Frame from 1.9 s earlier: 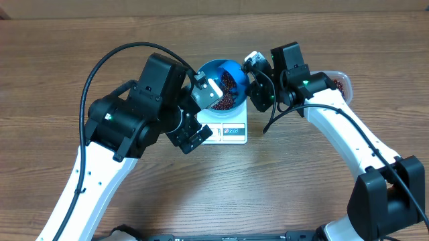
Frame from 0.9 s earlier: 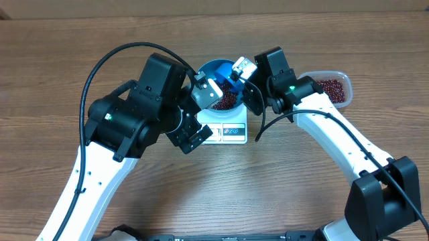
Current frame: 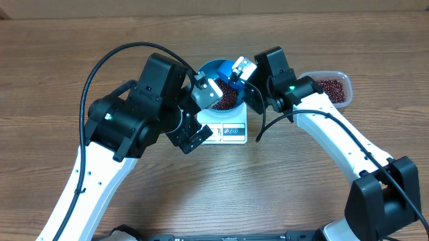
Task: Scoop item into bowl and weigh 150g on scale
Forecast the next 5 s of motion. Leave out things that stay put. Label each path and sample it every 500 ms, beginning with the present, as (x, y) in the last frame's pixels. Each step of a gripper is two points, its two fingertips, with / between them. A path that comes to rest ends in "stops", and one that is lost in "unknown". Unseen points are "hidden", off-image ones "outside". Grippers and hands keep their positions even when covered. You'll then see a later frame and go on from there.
blue measuring scoop: (231, 75) (231, 73) (230, 72) (228, 68) (271, 59) (326, 48) (369, 39) hidden hidden hidden hidden
robot's right gripper: (249, 90)/(249, 90) (250, 88)/(250, 88) (249, 87)/(249, 87) (247, 87)/(247, 87) (257, 73)/(257, 73) (309, 62)/(309, 62) (357, 72)/(357, 72) (339, 92)/(339, 92) (334, 95)/(334, 95) (330, 100)/(330, 100) (334, 103)/(334, 103)

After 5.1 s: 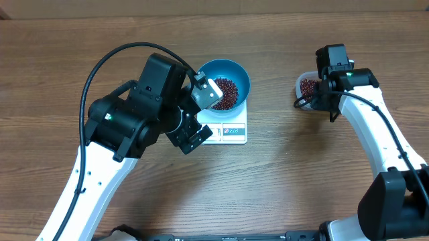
robot's right gripper: (334, 103)/(334, 103) (327, 102)/(327, 102) (320, 105)/(320, 105) (313, 106)/(313, 106) (306, 105)/(306, 105) (303, 106)/(303, 106) (304, 104)/(304, 104) (305, 104)/(305, 104) (305, 104)/(305, 104) (310, 104)/(310, 104) (322, 106)/(322, 106)

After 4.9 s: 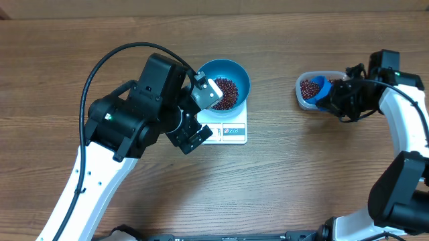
blue measuring scoop: (321, 92) (325, 92) (323, 91) (330, 90) (334, 82) (329, 71) (300, 67) (266, 67) (247, 79) (247, 75) (234, 84)
robot's right gripper: (319, 105)/(319, 105) (324, 106)/(324, 106) (320, 103)/(320, 103) (337, 104)/(337, 104) (338, 99)/(338, 99) (337, 90)/(337, 90) (310, 88)/(310, 88) (278, 84)/(278, 84) (262, 95)/(262, 95) (262, 90)/(262, 90) (250, 98)/(250, 98)

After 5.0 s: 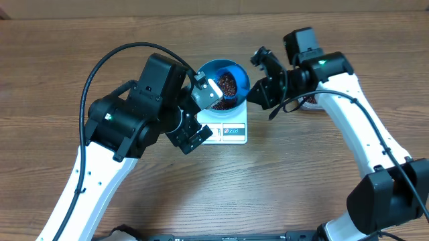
blue measuring scoop: (234, 84) (235, 87) (235, 84) (234, 81) (233, 79) (231, 78) (225, 78) (225, 78) (222, 77) (220, 76) (226, 69)
robot's right gripper: (250, 98)/(250, 98) (249, 100)/(249, 100) (248, 97)/(248, 97) (247, 95)/(247, 95) (247, 94)/(247, 94) (245, 93)/(245, 93) stops

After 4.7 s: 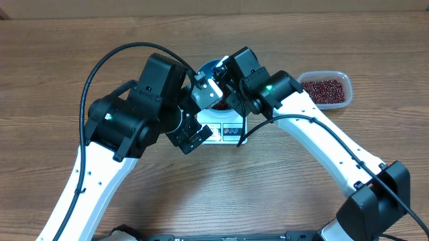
blue measuring scoop: (219, 75) (232, 65) (239, 60) hidden hidden hidden hidden hidden hidden hidden hidden
robot's right gripper: (242, 93)/(242, 93) (243, 91)/(243, 91) (272, 68)/(272, 68) (322, 79)/(323, 79) (334, 93)/(334, 93) (329, 97)/(329, 97) (332, 100)/(332, 100) (333, 100)/(334, 100) (331, 102)/(331, 102) (326, 102)/(326, 102) (320, 106)/(320, 106)

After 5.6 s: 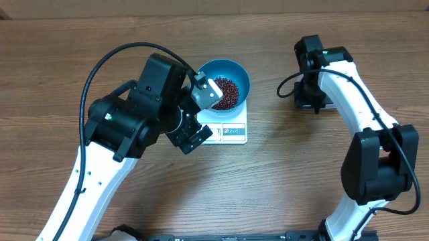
blue measuring scoop: hidden hidden hidden hidden hidden (316, 90) (318, 90) (321, 91) (326, 91) (323, 90) (320, 88)
robot's right gripper: (314, 105)/(314, 105) (312, 103)/(312, 103) (317, 99)/(317, 99) (313, 100)/(314, 100) (312, 101)/(312, 101) (312, 100)/(312, 100) (319, 103)/(319, 103) (326, 104)/(326, 104) (331, 104)/(331, 104) (327, 100)/(327, 100) (326, 97)/(326, 97)

